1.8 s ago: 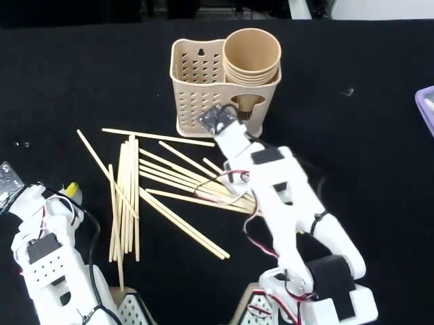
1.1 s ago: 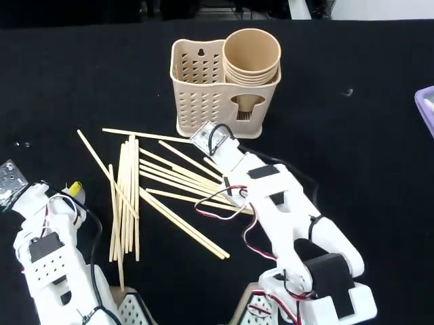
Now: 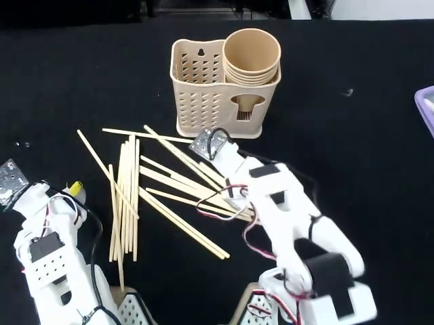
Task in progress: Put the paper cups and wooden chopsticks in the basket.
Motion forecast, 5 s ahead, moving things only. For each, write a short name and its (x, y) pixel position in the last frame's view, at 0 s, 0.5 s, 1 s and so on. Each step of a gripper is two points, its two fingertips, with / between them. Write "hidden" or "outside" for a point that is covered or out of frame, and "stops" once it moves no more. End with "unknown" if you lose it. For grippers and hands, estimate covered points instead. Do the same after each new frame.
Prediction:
wooden chopstick: (191, 162) (207, 157) (178, 123) (175, 75) (172, 26) (176, 23) (185, 51) (190, 68) stops
wooden chopstick: (247, 196) (252, 196) (235, 171) (211, 110) (187, 49) (182, 36) (189, 56) (193, 68) stops
right gripper: (230, 191)/(236, 185) (235, 188)/(241, 182) (222, 165)/(230, 158) (199, 100)/(208, 94) (176, 36)/(185, 29) (172, 15)/(186, 7) (181, 22)/(202, 12) (207, 70)/(230, 59) (245, 171)/(265, 159) (231, 206)/(249, 192) (222, 213)/(236, 199)

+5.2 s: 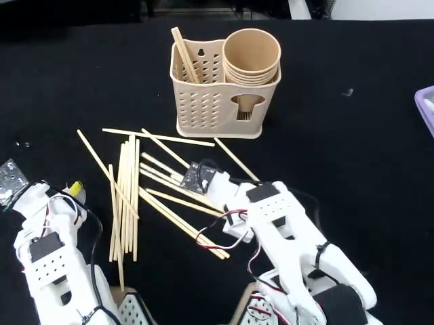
wooden chopstick: (192, 183) (199, 186) (200, 185) (201, 184) (202, 183) (201, 184) (198, 187) (195, 191) stops
wooden chopstick: (193, 189) (202, 190) (209, 190) (217, 190) (224, 191) (222, 191) (218, 193) stops
wooden chopstick: (194, 194) (194, 198) (193, 201) (192, 204) stops
wooden chopstick: (203, 209) (217, 206) (221, 208) (225, 210) (229, 213) (226, 207) (220, 198) (218, 198) (219, 196) stops
wooden chopstick: (224, 202) (231, 206) (232, 207) (233, 207) (235, 208) (235, 209) (236, 212) (240, 214) stops
right gripper: (221, 213)/(233, 199) (235, 213)/(244, 202) (236, 213)/(246, 201) (237, 213)/(248, 201) (239, 213)/(250, 200) (235, 213)/(248, 200) (235, 213)/(247, 202) (241, 214)/(255, 200) (236, 218)/(249, 204) (237, 209)/(250, 196) (235, 211)/(248, 198)

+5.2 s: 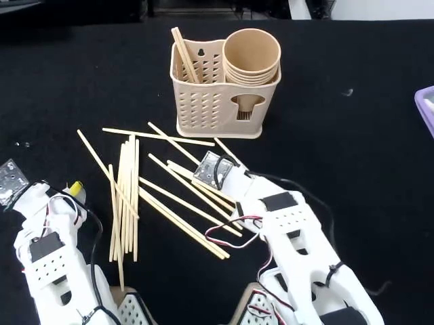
wooden chopstick: (218, 191) (217, 195) (210, 165) (200, 114) (185, 70) (168, 32) (179, 30) (197, 37) (194, 52) (192, 65) (192, 65)
wooden chopstick: (219, 194) (218, 198) (209, 169) (196, 117) (181, 74) (165, 35) (178, 31) (199, 35) (197, 50) (195, 62) (195, 62)
left gripper: (75, 190)/(60, 196) (76, 190)/(61, 196) (76, 190)/(61, 196) (76, 190)/(61, 196) (76, 190)/(61, 196) (76, 190)/(61, 196) (76, 190)/(61, 196) (76, 190)/(61, 196) (76, 190)/(61, 196) (80, 190)/(63, 195) (99, 187)/(71, 188)
right gripper: (234, 212)/(248, 198) (229, 209)/(237, 200) (222, 187)/(231, 178) (215, 152)/(226, 142) (195, 108)/(207, 99) (166, 57)/(179, 51) (174, 51)/(189, 43) (191, 55)/(210, 45) (194, 122)/(213, 111) (196, 177)/(216, 165) (197, 186)/(217, 172)

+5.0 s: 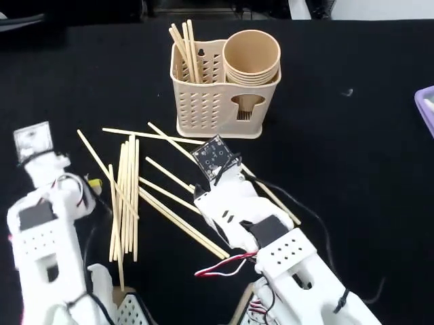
wooden chopstick: (117, 202) (117, 202) (109, 202) (102, 202) (99, 202) (98, 202) (98, 202) (90, 199) (80, 196) (70, 193) (59, 192)
wooden chopstick: (121, 200) (121, 200) (114, 200) (106, 200) (104, 200) (104, 200) (104, 200) (95, 198) (85, 195) (74, 192) (63, 190)
left gripper: (99, 187)/(71, 188) (125, 177)/(92, 180) (117, 178)/(93, 180) (110, 179)/(95, 180) (112, 183)/(93, 186) (110, 171)/(87, 179) (97, 161)/(76, 172) (87, 162)/(70, 171) (79, 165)/(65, 171) (71, 168)/(61, 171) (53, 160)/(44, 163)

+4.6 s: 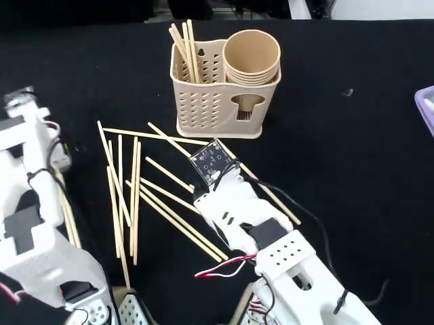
wooden chopstick: (192, 65) (192, 65) (192, 65) (192, 65) (192, 65) (192, 65) (192, 65) (198, 65) (202, 64) stops
wooden chopstick: (195, 62) (195, 62) (195, 62) (195, 62) (195, 62) (195, 62) (195, 62) (201, 64) (205, 65) stops
wooden chopstick: (60, 192) (59, 192) (58, 140) (86, 70) (144, 32) (174, 34) (182, 43) (191, 60) (195, 65) stops
wooden chopstick: (64, 190) (62, 190) (60, 137) (90, 67) (148, 30) (177, 33) (185, 44) (194, 75) (197, 92) stops
left gripper: (58, 166)/(48, 169) (52, 158)/(43, 162) (46, 113)/(39, 118) (72, 44)/(65, 49) (132, 4)/(125, 7) (169, 0)/(156, 1) (184, 0)/(163, 0) (187, 0)/(160, 0) (122, 47)/(95, 48) (86, 107)/(64, 110) (98, 154)/(79, 159)
right gripper: (197, 187)/(217, 173) (197, 187)/(217, 173) (197, 187)/(217, 173) (197, 187)/(217, 173) (197, 187)/(217, 173) (197, 187)/(217, 173) (197, 187)/(217, 173) (197, 187)/(217, 173) (198, 188)/(217, 174) (196, 194)/(214, 179) (193, 201)/(208, 185)

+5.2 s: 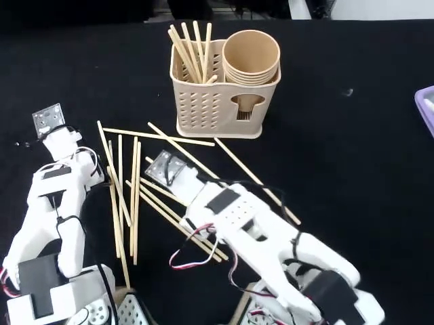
wooden chopstick: (194, 193) (194, 193) (194, 193) (194, 194) (193, 194) (193, 195) (193, 191) (212, 154) (225, 85) (253, 28) (281, 5)
wooden chopstick: (243, 220) (243, 220) (243, 220) (244, 221) (244, 221) (244, 222) (247, 225) (249, 190) (234, 117) (242, 55) (254, 23)
right gripper: (191, 204)/(206, 188) (190, 209)/(203, 191) (195, 206)/(207, 191) (195, 204)/(205, 192) (195, 202)/(202, 192) (195, 200)/(199, 193) (203, 202)/(208, 196) (220, 169)/(229, 163) (222, 106)/(233, 101) (242, 45)/(254, 43) (271, 7)/(281, 7)

